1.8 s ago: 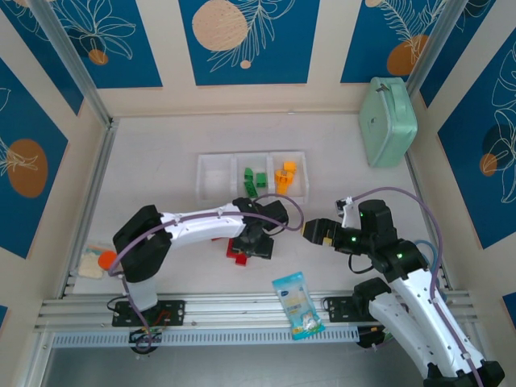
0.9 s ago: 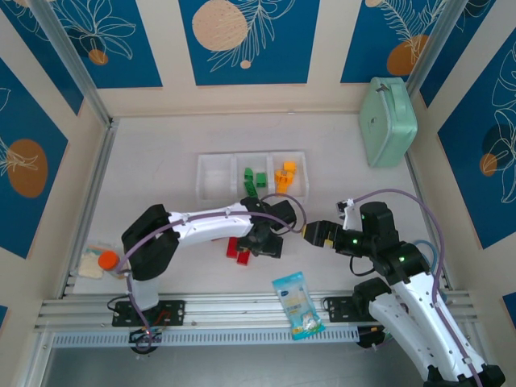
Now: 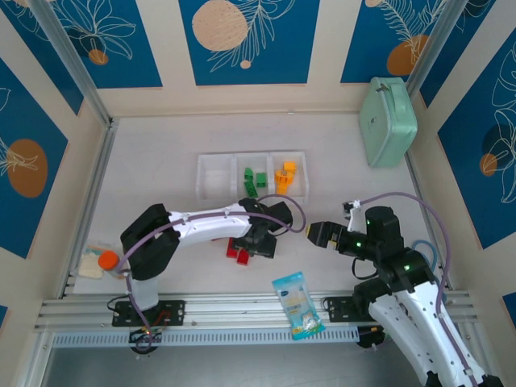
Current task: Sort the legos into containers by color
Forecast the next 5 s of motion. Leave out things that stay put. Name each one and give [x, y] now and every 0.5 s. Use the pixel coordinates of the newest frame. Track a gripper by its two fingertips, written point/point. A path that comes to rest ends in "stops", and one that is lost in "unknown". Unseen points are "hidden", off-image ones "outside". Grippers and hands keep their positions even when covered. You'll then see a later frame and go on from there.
red lego brick: [243, 257] [243, 258] [251, 257] [250, 257] [253, 260] [252, 242] [250, 225] [248, 208] [235, 196] [223, 185] hidden
robot's left gripper: [242, 247]/[264, 252] [242, 251]/[263, 256] [250, 251]/[271, 255] [241, 245]/[266, 250] [246, 252]/[262, 255] [251, 254]/[262, 255] [256, 251]/[264, 252] [244, 201]/[252, 200] [217, 176]/[225, 175] [218, 179]/[228, 179] [209, 183]/[231, 183]
robot's right gripper: [308, 229]/[328, 234] [314, 217]/[333, 222] [316, 216]/[336, 220] [322, 212]/[344, 217] [325, 214]/[347, 220] [326, 214]/[349, 220] [339, 209]/[365, 216] [344, 203]/[371, 210] [339, 204]/[366, 211] [339, 206]/[365, 212] [335, 210]/[360, 216]

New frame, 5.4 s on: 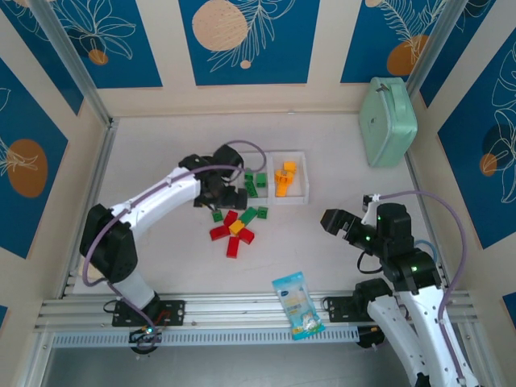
red lego brick: [232, 248] [232, 248] [234, 248] [237, 248] [232, 235] [219, 200] [212, 179] [212, 181] hidden hidden [211, 181]
robot's left gripper: [210, 203]/[239, 206] [229, 244]/[253, 249] [226, 251]/[244, 254] [229, 251]/[243, 253] [229, 249]/[237, 250] [207, 199]/[216, 199] [208, 182]/[216, 182] [205, 180]/[226, 180] [209, 188]/[238, 185] [230, 231]/[259, 221] [239, 236]/[259, 224]
robot's right gripper: [325, 215]/[347, 225] [321, 213]/[342, 223] [318, 211]/[340, 221] [318, 209]/[340, 219] [318, 209]/[340, 219] [321, 207]/[342, 217] [327, 206]/[349, 218] [324, 205]/[344, 216] [320, 204]/[339, 216] [316, 207]/[335, 219] [317, 213]/[336, 225]

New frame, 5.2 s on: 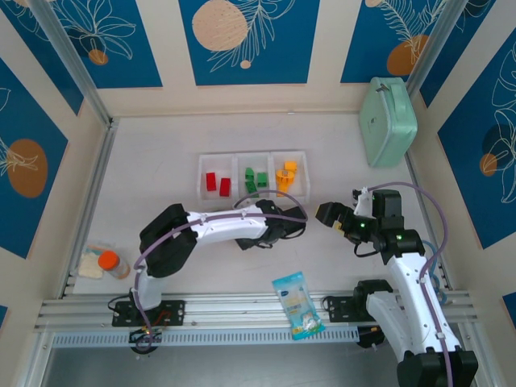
robot's left gripper: [241, 236]/[258, 224] [243, 242]/[255, 234] [244, 241]/[251, 236] [248, 240]/[256, 239] [226, 202]/[234, 201] [210, 174]/[218, 172] [211, 176]/[226, 172] [201, 181]/[225, 175] [211, 223]/[233, 221] [215, 225]/[237, 226] [216, 233]/[235, 234]

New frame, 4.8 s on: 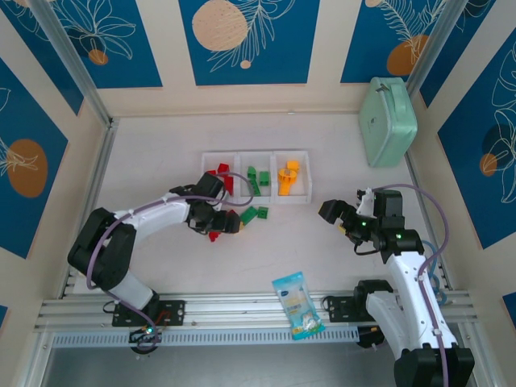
red lego brick: [216, 232] [217, 235] [216, 235] hidden [214, 185] [215, 186] hidden hidden hidden hidden hidden
robot's left gripper: [215, 228]/[235, 229] [213, 237]/[228, 239] [212, 238]/[219, 239] [211, 226]/[216, 226] [209, 185]/[215, 186] [213, 187]/[220, 187] [208, 188]/[228, 189] [225, 209]/[247, 214] [235, 216]/[252, 223] [232, 220]/[246, 226] [236, 223]/[247, 228]

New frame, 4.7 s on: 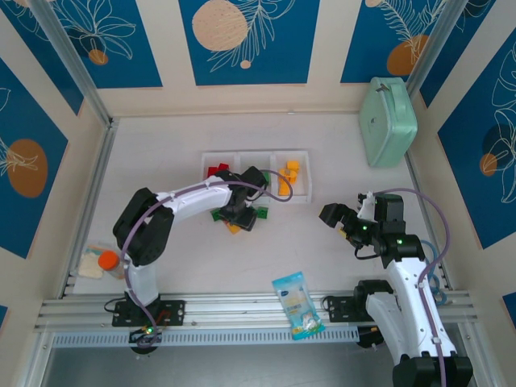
yellow lego brick: [234, 226] [239, 229] [239, 230] [239, 230] [240, 230] [244, 229] hidden [298, 188] stops
robot's left gripper: [233, 221]/[246, 227] [239, 225]/[249, 230] [236, 221]/[251, 230] [234, 223]/[248, 231] [238, 230]/[245, 234] [246, 221]/[253, 224] [282, 181]/[289, 183] [287, 179]/[304, 183] [264, 182]/[291, 190] [257, 214]/[278, 217] [259, 211]/[279, 213]

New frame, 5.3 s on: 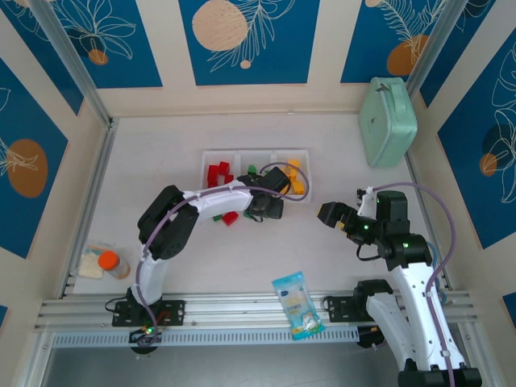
robot's left gripper: [260, 210]/[276, 212] [263, 211]/[272, 213] [263, 212]/[270, 213] [257, 207]/[264, 208] [245, 176]/[253, 177] [249, 180]/[256, 181] [244, 183]/[264, 185] [233, 195]/[261, 199] [248, 210]/[272, 221] [245, 206]/[265, 216] [245, 208]/[261, 214]

